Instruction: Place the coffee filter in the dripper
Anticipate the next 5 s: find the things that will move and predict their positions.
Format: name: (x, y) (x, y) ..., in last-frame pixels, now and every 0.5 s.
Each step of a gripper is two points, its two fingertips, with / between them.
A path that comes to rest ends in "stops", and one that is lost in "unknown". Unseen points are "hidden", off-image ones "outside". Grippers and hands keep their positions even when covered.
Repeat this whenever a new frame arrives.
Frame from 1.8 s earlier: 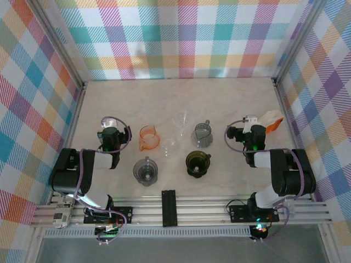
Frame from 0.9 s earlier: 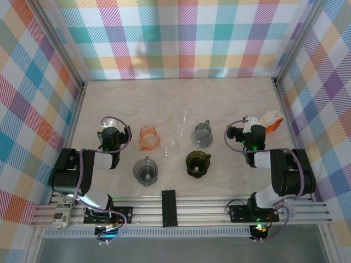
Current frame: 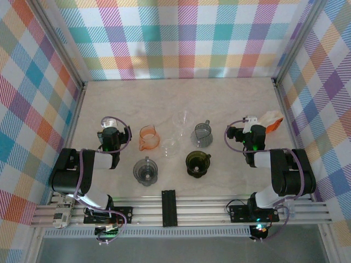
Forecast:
clear glass server: (170, 147) (170, 147) (170, 147) (170, 147) (170, 147) (170, 147) (170, 148) (170, 154) (174, 164) (184, 167) (184, 166)
olive green dripper: (197, 163) (197, 163) (197, 163) (197, 163) (197, 163) (197, 163) (197, 163) (197, 163) (197, 163) (205, 164) (210, 164)
robot's left gripper: (107, 131)/(125, 127) (100, 121)/(119, 115) (85, 134)/(95, 116) (97, 133)/(105, 116) (128, 139)/(139, 131) (124, 148)/(138, 138) (122, 150)/(136, 140) stops
robot's right gripper: (231, 125)/(249, 125) (235, 121)/(254, 123) (250, 117)/(266, 130) (233, 120)/(248, 130) (212, 132)/(226, 137) (173, 141)/(184, 139) (172, 140)/(179, 139) (175, 143)/(175, 143) (178, 156)/(178, 156) (189, 157)/(189, 157) (192, 156)/(192, 156)

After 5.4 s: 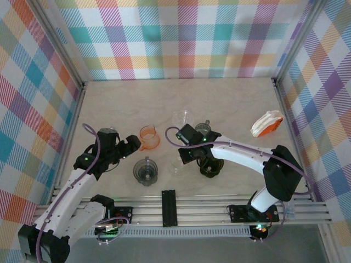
olive green dripper: (211, 163) (211, 163) (211, 163) (211, 163) (212, 161) (208, 144) (179, 154) stops
robot's right gripper: (185, 155)/(185, 155) (182, 155)/(194, 151) (216, 158)/(230, 159) (220, 163)/(226, 165) (222, 160)/(223, 160) (220, 143)/(220, 143) (190, 149)/(190, 149) (189, 150)/(190, 150) (186, 148)/(199, 146) (227, 124)/(239, 130) (260, 121)/(268, 128)

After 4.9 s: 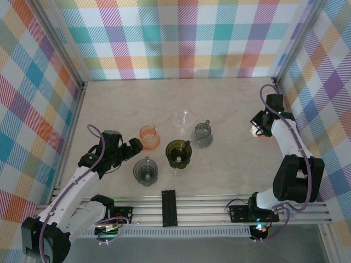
orange pack of filters: (268, 123) (268, 123) (267, 123) (267, 123) (257, 119) (246, 116) (232, 115) (229, 114) stops
white paper coffee filter: (266, 121) (266, 121) (265, 121) (264, 122) (257, 119) (247, 117) (234, 115) (231, 115) stops
robot's right gripper: (256, 122)/(264, 129) (267, 111)/(280, 123) (266, 110)/(279, 123) (265, 113)/(278, 124) (259, 112)/(269, 119) (238, 105)/(248, 108) (225, 106)/(236, 106) (225, 102)/(241, 103) (229, 99)/(237, 101) (226, 110)/(231, 112) (228, 108)/(231, 109)

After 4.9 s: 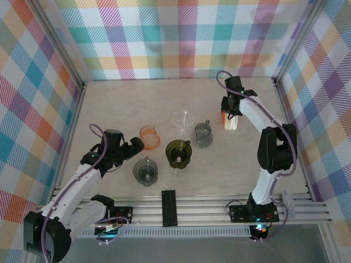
white paper coffee filter: (231, 115) (231, 115) (231, 115) (231, 114) (231, 114) (232, 114) (226, 123) (197, 147) (184, 155) (183, 152) (181, 150)
robot's left gripper: (125, 156)/(140, 145) (125, 156)/(140, 145) (125, 156)/(140, 145) (125, 156)/(140, 145) (125, 156)/(140, 146) (126, 157)/(141, 147) (127, 149)/(142, 139) (134, 152)/(148, 143) (135, 152)/(149, 143) stops
robot's right gripper: (227, 109)/(231, 110) (227, 105)/(231, 106) (228, 106)/(230, 107) (229, 106)/(230, 106) (231, 101)/(231, 101) (235, 99)/(236, 100) (219, 115)/(219, 115) (190, 148)/(190, 148) (191, 139)/(191, 139) (182, 141)/(182, 141) (177, 148)/(177, 147)

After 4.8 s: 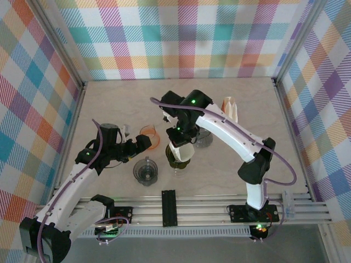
robot's left gripper: (138, 152)/(151, 144) (138, 153)/(151, 144) (142, 152)/(153, 145) (159, 148)/(175, 147) (163, 153)/(170, 153) stops
robot's right gripper: (178, 145)/(179, 145) (177, 151)/(178, 151) (173, 148)/(185, 142) (186, 146)/(200, 140) (194, 146)/(209, 140) (188, 147)/(196, 144) (189, 147)/(191, 146) (189, 147)/(191, 146) (183, 149)/(195, 143) (178, 151)/(191, 146) (179, 156)/(192, 150)

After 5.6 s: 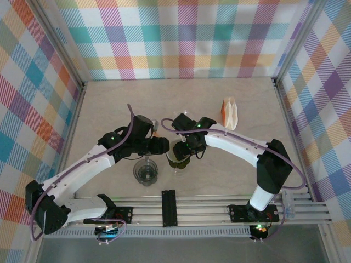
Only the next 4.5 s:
robot's left gripper: (158, 148)/(167, 146) (162, 148)/(166, 148) (160, 151)/(168, 150) (165, 151)/(168, 150) (166, 151)/(168, 151) (166, 151)/(168, 151) (166, 151)/(168, 151) (166, 151)/(168, 151) (166, 151)/(168, 151) (162, 150)/(169, 150)
robot's right gripper: (180, 155)/(193, 150) (180, 155)/(193, 150) (180, 155)/(193, 150) (180, 155)/(193, 150) (179, 153)/(193, 148) (184, 146)/(198, 141) (189, 145)/(193, 144) (186, 147)/(195, 144) (187, 148)/(195, 145) (187, 144)/(201, 140)

